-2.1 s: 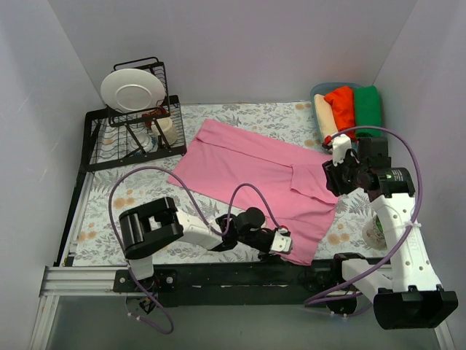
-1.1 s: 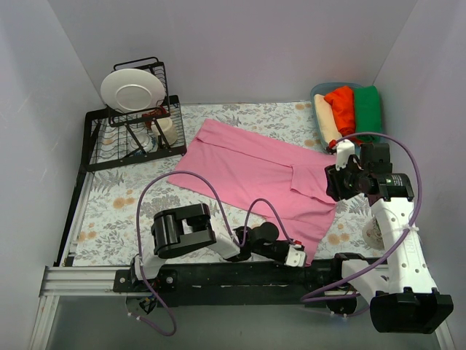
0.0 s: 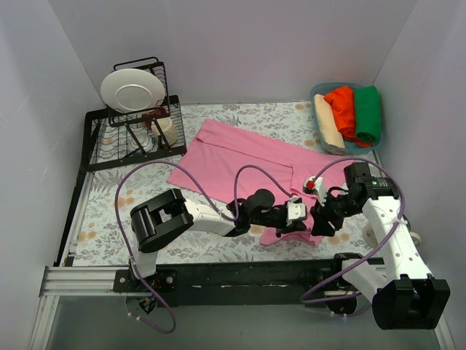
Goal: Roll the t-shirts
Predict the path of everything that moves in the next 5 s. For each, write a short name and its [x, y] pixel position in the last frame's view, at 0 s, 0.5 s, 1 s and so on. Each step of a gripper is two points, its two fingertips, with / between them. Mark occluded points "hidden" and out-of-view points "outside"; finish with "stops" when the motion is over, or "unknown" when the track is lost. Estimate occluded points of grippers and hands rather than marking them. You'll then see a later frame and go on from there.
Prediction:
robot's left gripper: [306, 228]/[307, 230] [306, 223]/[307, 225] [311, 225]/[311, 227] [310, 222]/[311, 223] [308, 220]/[309, 221] [306, 222]/[307, 223] [304, 212]/[305, 218] [292, 236]/[290, 248] [302, 257]/[299, 268] [302, 254]/[302, 256] [300, 215]/[300, 216]
robot's right gripper: [311, 233]/[315, 223] [309, 234]/[312, 226] [310, 229]/[312, 218] [308, 227]/[309, 217] [307, 224]/[308, 221] [307, 225]/[307, 225] [309, 222]/[309, 222] [316, 210]/[322, 201] [316, 196]/[324, 189] [316, 201]/[323, 192] [310, 225]/[312, 214]

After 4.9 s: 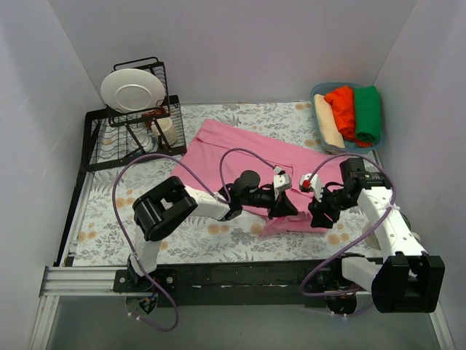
robot's left gripper: [298, 212]/[299, 214] [303, 215]/[304, 216] [304, 214]/[304, 215] [284, 194]/[287, 208] [200, 174]/[206, 183] [173, 180]/[173, 190] [172, 180]/[170, 189] [170, 181]/[169, 182] [165, 198]/[165, 199] [167, 192]/[166, 194] [173, 173]/[172, 175]
robot's right gripper: [311, 225]/[314, 214] [306, 224]/[308, 213] [305, 217]/[305, 212] [307, 213]/[307, 213] [309, 210]/[309, 210] [310, 211]/[310, 211] [311, 210]/[311, 210] [311, 210]/[311, 210] [316, 213]/[316, 213] [322, 213]/[322, 213] [324, 188]/[324, 188]

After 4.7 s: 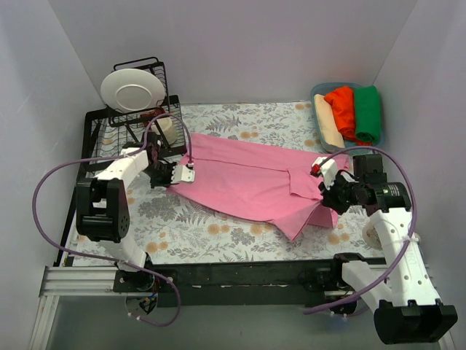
pink t-shirt: [258, 183] [258, 176] [261, 173] [262, 172] [262, 172] [262, 172] [262, 172] [262, 172] [262, 173] [254, 190] [246, 200]
white plate: [133, 90] [133, 89] [138, 82] stops
robot's left gripper: [168, 186]/[168, 187] [175, 171]/[175, 172] [182, 157]/[182, 159] [185, 150]/[185, 151] [184, 152]/[184, 153] [186, 146]/[189, 154] [191, 149]/[194, 158] [191, 171]/[192, 178] [191, 178]/[191, 179] [184, 217]/[184, 218] [176, 207]/[178, 222]
robot's right gripper: [324, 202]/[324, 202] [330, 177]/[330, 177] [338, 164]/[338, 164] [342, 161]/[342, 161] [340, 155]/[340, 155] [334, 157]/[344, 151] [330, 178]/[338, 171] [328, 181]/[336, 174] [327, 182]/[334, 176] [328, 179]/[333, 172] [323, 183]/[327, 176]

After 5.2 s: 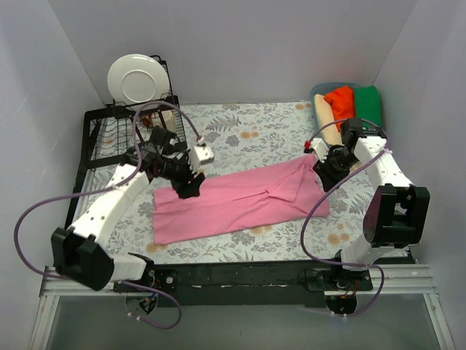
pink t-shirt: [244, 201] [244, 201] [244, 201] [244, 201] [244, 201] [244, 201] [244, 201] [244, 201] [243, 201] [238, 194] [226, 186]
robot's left gripper: [194, 181]/[200, 194] [265, 188]/[270, 199] [286, 195]/[288, 204] [290, 198]/[291, 204] [294, 196]/[295, 202] [294, 199]/[295, 200] [282, 175]/[283, 176] [266, 153]/[275, 164] [212, 192]/[213, 193] [195, 226]/[195, 227] [211, 206]/[212, 209]
robot's right gripper: [325, 191]/[329, 183] [337, 176]/[344, 171] [343, 178]/[350, 176] [347, 180]/[353, 178] [347, 179]/[353, 178] [347, 180]/[352, 179] [346, 179]/[352, 178] [343, 176]/[349, 175] [297, 176]/[298, 175] [287, 177]/[287, 177] [258, 141]/[258, 141]

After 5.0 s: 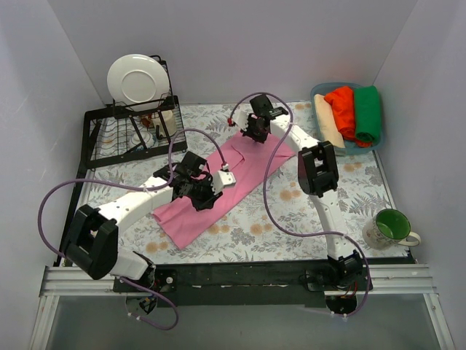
pink t-shirt: [225, 185] [229, 182] [231, 186] [240, 186] [244, 185] [244, 180] [247, 171] stops
robot's left gripper: [211, 204]/[212, 207] [198, 210]/[200, 217] [217, 229]/[218, 235] [256, 222]/[257, 231] [233, 193]/[234, 195] [222, 218]/[223, 219] [231, 203]/[233, 205] [215, 197]/[217, 212] [212, 220]/[206, 237] [219, 220]/[213, 232] [215, 234]/[212, 238]
robot's right gripper: [257, 140]/[257, 140] [277, 129]/[277, 129] [275, 149]/[275, 149] [260, 130]/[260, 130] [282, 116]/[282, 116] [270, 126]/[270, 126] [265, 113]/[265, 113] [285, 128]/[292, 118] [294, 205]/[297, 195] [296, 211]/[299, 202] [291, 228]/[290, 220]

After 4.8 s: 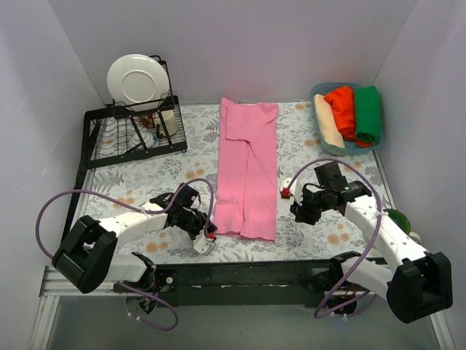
pink t-shirt: [247, 171] [247, 171] [247, 171] [247, 173] [247, 176] [248, 181] [248, 179] [248, 175] stops
robot's left gripper: [217, 229]/[213, 234] [216, 233]/[211, 239] [213, 225]/[207, 234] [218, 225]/[214, 231] [215, 234]/[214, 235] [216, 241]/[215, 243] [221, 233]/[220, 234] [222, 222]/[222, 223] [221, 217]/[221, 218] [219, 213]/[220, 215] [224, 194]/[226, 203]
robot's right gripper: [295, 220]/[297, 211] [281, 233]/[278, 226] [276, 240]/[272, 234] [271, 238]/[269, 236] [277, 241]/[277, 241] [277, 243]/[277, 243] [277, 236]/[277, 236] [278, 225]/[278, 225] [274, 218]/[274, 218] [272, 214]/[272, 214] [274, 209]/[274, 200]

